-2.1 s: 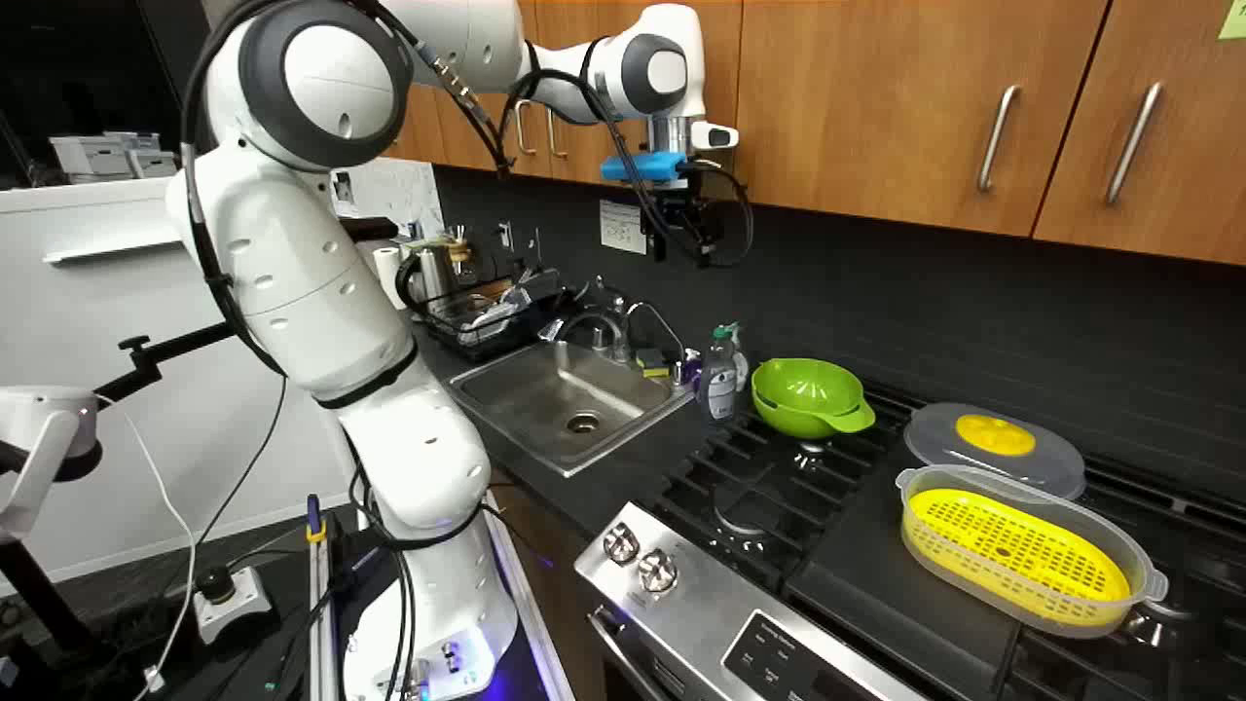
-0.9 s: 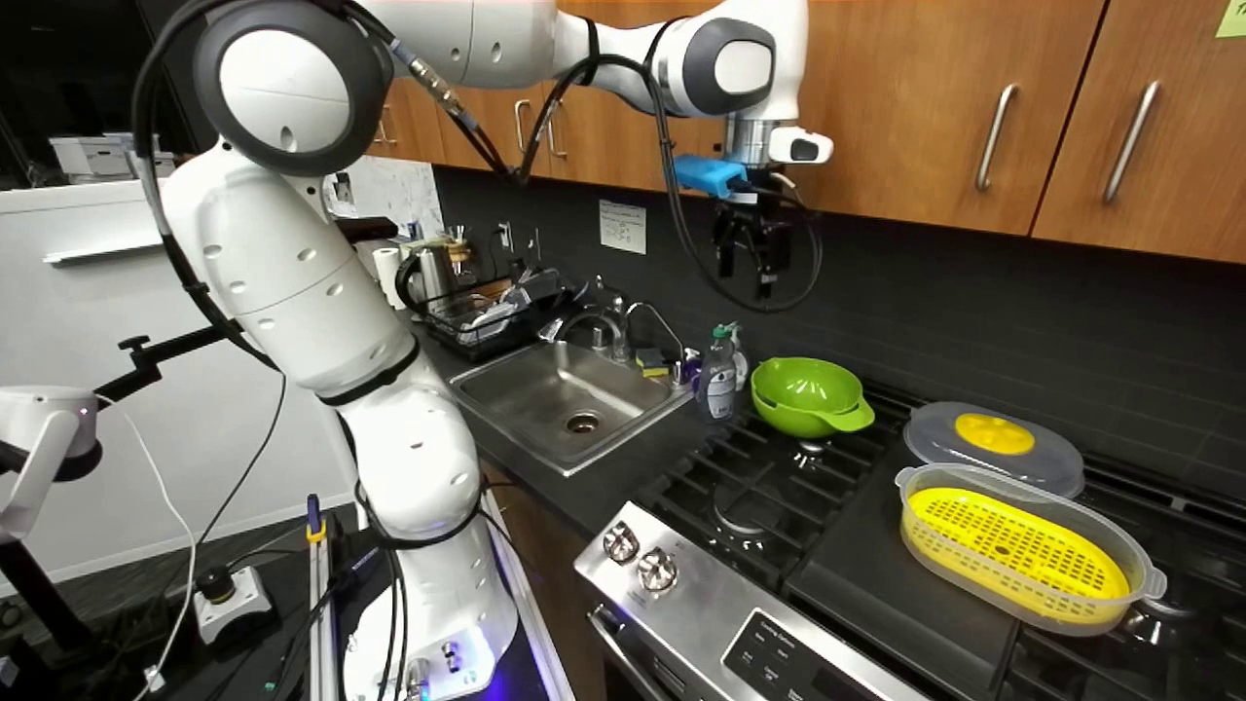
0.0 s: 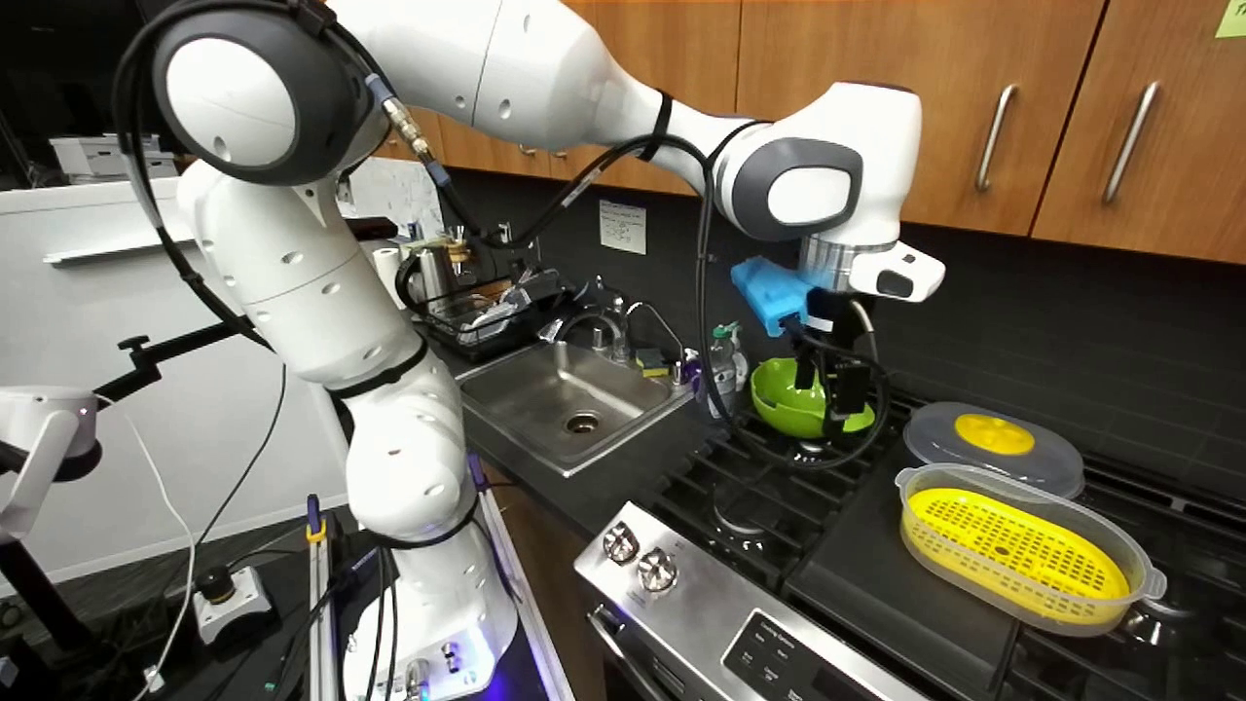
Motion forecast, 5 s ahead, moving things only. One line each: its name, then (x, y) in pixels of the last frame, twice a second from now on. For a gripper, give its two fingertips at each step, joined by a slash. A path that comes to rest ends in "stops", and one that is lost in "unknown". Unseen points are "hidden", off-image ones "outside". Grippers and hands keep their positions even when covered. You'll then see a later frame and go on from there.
gripper: (830, 430)/(802, 389) (862, 480)/(838, 429) (906, 617)/(890, 539) outside/(965, 649) outside/(957, 645) outside outside outside outside outside outside

